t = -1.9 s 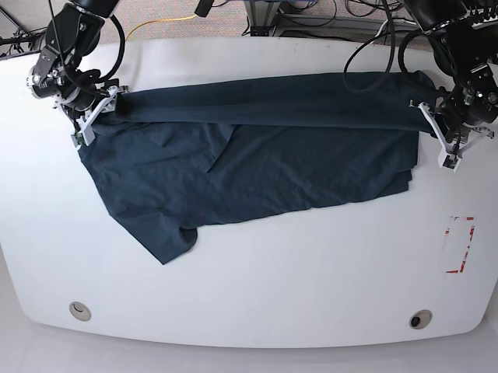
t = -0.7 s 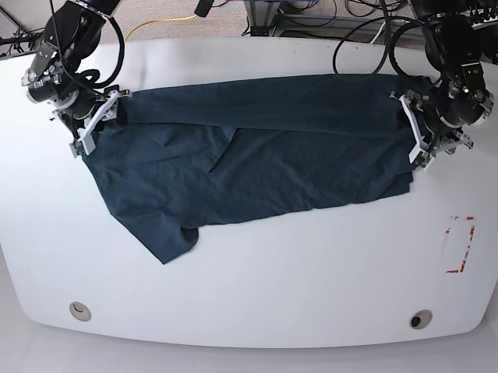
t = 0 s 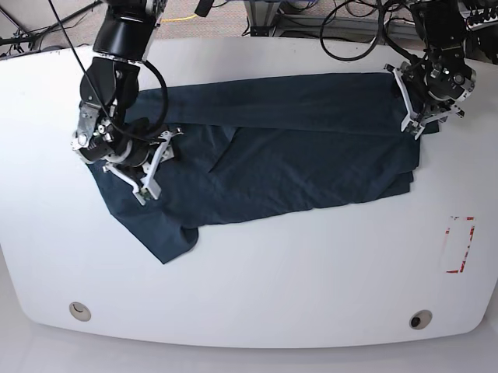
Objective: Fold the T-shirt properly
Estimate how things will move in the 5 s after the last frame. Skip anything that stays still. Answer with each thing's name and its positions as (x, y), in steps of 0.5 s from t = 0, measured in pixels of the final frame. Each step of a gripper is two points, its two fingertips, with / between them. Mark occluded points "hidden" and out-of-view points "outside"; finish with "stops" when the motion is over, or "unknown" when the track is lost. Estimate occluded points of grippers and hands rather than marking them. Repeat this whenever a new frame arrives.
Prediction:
robot's right gripper: (177, 161)/(158, 169) (204, 157)/(186, 166) (202, 159)/(191, 165) (202, 154)/(192, 159) (194, 162)/(194, 162) (187, 182)/(186, 182) (201, 161)/(175, 174) (199, 150)/(189, 155) (191, 166)/(190, 166) (187, 189)/(186, 190) (191, 205)/(190, 206)

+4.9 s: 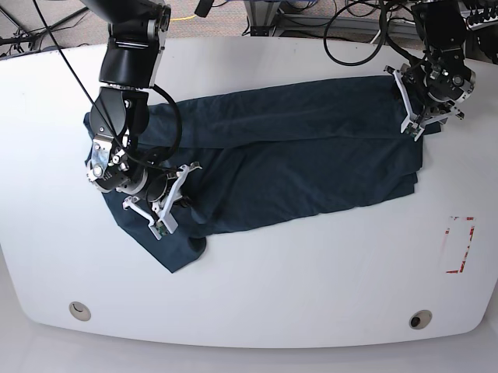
robot's right gripper: (190, 201)/(189, 201) (193, 213)/(192, 214) (188, 230)/(187, 230) (147, 217)/(145, 217) (116, 177)/(87, 181) (95, 147)/(66, 149) (95, 144)/(75, 145) (108, 151)/(83, 153) (105, 148)/(98, 148) (92, 146)/(91, 146) (81, 120)/(80, 120)

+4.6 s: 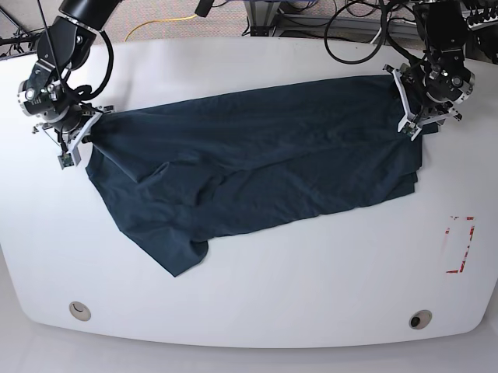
dark blue T-shirt: (249, 161) (247, 149) (245, 140) (244, 135) (244, 134) (246, 133) (250, 130) stops
robot's left gripper: (416, 115)/(397, 103) (423, 116)/(405, 103) (425, 117)/(406, 104) (430, 126)/(412, 113) (434, 143)/(415, 128) (418, 119)/(398, 107) (430, 106)/(411, 95) (443, 134)/(422, 123) (452, 156)/(430, 148) (452, 172)/(431, 166) (437, 201)/(417, 199)
robot's right gripper: (91, 142)/(90, 143) (81, 113)/(80, 113) (93, 87)/(87, 88) (77, 70)/(63, 71) (113, 83)/(94, 86) (129, 86)/(116, 87) (119, 86)/(105, 88) (112, 137)/(84, 142) (128, 192)/(104, 194) (143, 200)/(122, 201) (144, 198)/(137, 198)

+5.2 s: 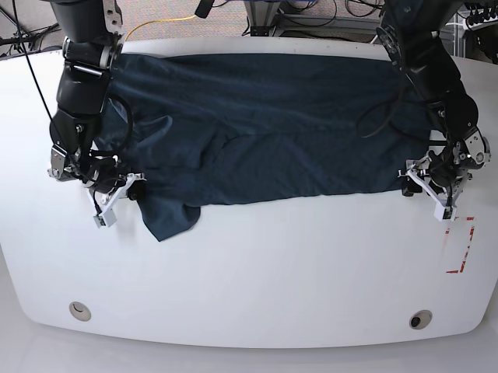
dark blue T-shirt: (252, 130) (254, 130) (255, 135) (258, 147) (263, 141) (266, 127) (265, 117) (266, 110) (266, 110) (266, 110) (265, 124)
robot's left gripper: (430, 201)/(409, 201) (426, 194)/(403, 195) (403, 201)/(402, 201) (413, 227)/(412, 227) (418, 223)/(417, 222) (423, 198)/(422, 197) (437, 156)/(436, 155) (439, 140)/(430, 135) (458, 171)/(433, 161) (443, 140)/(422, 135) (440, 132)/(418, 128)
robot's right gripper: (143, 196)/(142, 196) (147, 197)/(147, 197) (146, 199)/(145, 199) (137, 219)/(136, 219) (111, 202)/(110, 203) (110, 162)/(110, 163) (116, 122)/(116, 122) (134, 86)/(114, 93) (135, 108)/(110, 115) (154, 108)/(147, 110) (130, 149)/(122, 151)

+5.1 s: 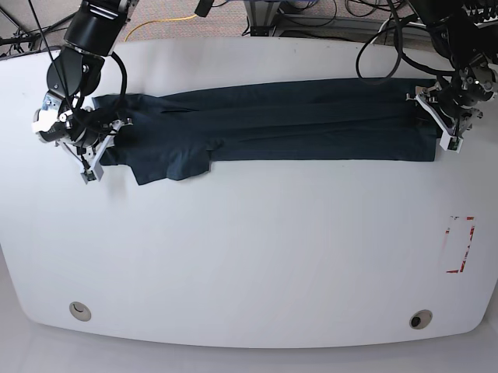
dark blue T-shirt: (265, 127) (269, 125) (270, 124) (272, 124) (273, 123) (275, 122) (277, 122) (278, 123) (277, 123) (276, 123) (254, 123)
robot's left gripper: (441, 132)/(419, 128) (442, 127)/(420, 123) (442, 125)/(420, 120) (442, 124)/(420, 120) (441, 123)/(419, 119) (441, 123)/(420, 119) (446, 130)/(424, 125) (462, 143)/(433, 142) (456, 122)/(431, 124) (426, 124)/(424, 124) (400, 137)/(397, 136)
robot's right gripper: (118, 148)/(111, 150) (136, 174)/(108, 179) (154, 177)/(129, 180) (162, 179)/(161, 179) (137, 169)/(136, 169) (139, 144)/(124, 149) (170, 134)/(145, 142) (174, 127)/(164, 129) (172, 128)/(162, 129) stops

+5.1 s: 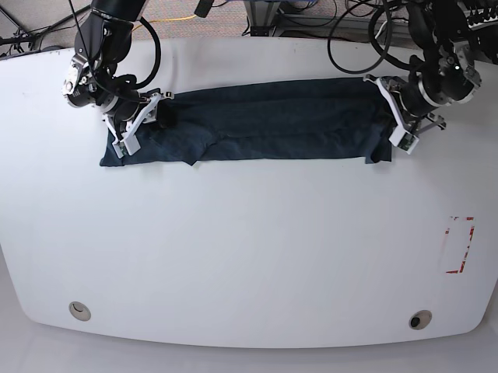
dark blue T-shirt: (249, 124) (233, 125) (226, 127) (231, 124) (236, 123) (237, 123) (236, 124) (230, 131) (231, 135) (242, 137) (251, 138)
robot's left gripper: (381, 133)/(378, 131) (298, 138)/(295, 136) (280, 149)/(277, 146) (236, 154)/(212, 129) (314, 166)/(290, 152) (349, 129)/(344, 125) (337, 123)/(333, 120) (335, 119)/(331, 116) (316, 136)/(312, 134) (292, 131)/(288, 128) (292, 127)/(288, 124)
robot's right gripper: (170, 125)/(161, 127) (170, 125)/(160, 127) (170, 125)/(160, 127) (175, 125)/(165, 127) (179, 131)/(169, 134) (129, 148)/(104, 147) (128, 143)/(108, 137) (152, 136)/(148, 135) (141, 151)/(137, 151) (237, 138)/(233, 140) (247, 152)/(220, 163)

